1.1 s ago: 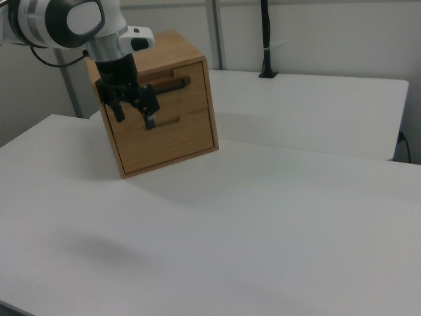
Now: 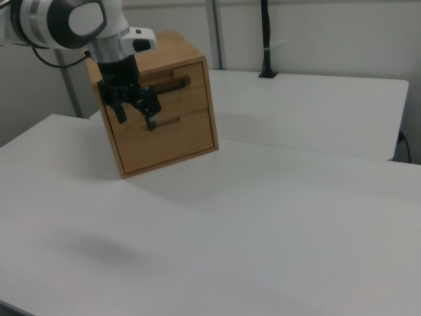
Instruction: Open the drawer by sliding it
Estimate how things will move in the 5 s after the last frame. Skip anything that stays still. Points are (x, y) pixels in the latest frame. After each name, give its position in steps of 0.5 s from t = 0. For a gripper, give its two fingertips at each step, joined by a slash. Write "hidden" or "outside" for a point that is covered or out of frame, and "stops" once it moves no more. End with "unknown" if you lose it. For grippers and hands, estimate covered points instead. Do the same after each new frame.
wooden drawer with black handle: (153, 93) (153, 93) (153, 93) (153, 93) (153, 93) (153, 95) (155, 98) (157, 103) (163, 110) (165, 113) (167, 117)
black robot gripper: (122, 122)/(152, 129) (134, 112)/(155, 117) (145, 102)/(159, 105) (152, 97)/(162, 98) (154, 99)/(163, 100) (156, 100)/(164, 102) (160, 100)/(167, 104) (165, 102)/(171, 108) (174, 111)/(179, 118) (177, 110)/(185, 121) (180, 109)/(191, 124)

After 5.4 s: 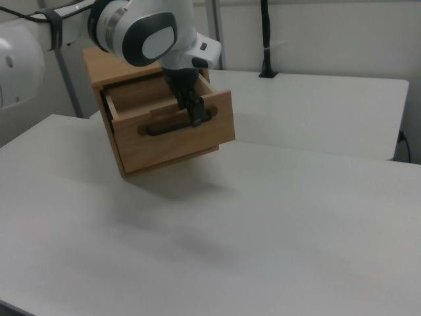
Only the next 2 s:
black robot gripper: (182, 109)/(195, 126) (161, 114)/(178, 129) (139, 119)/(161, 132) (137, 122)/(162, 132) (134, 125)/(163, 132)

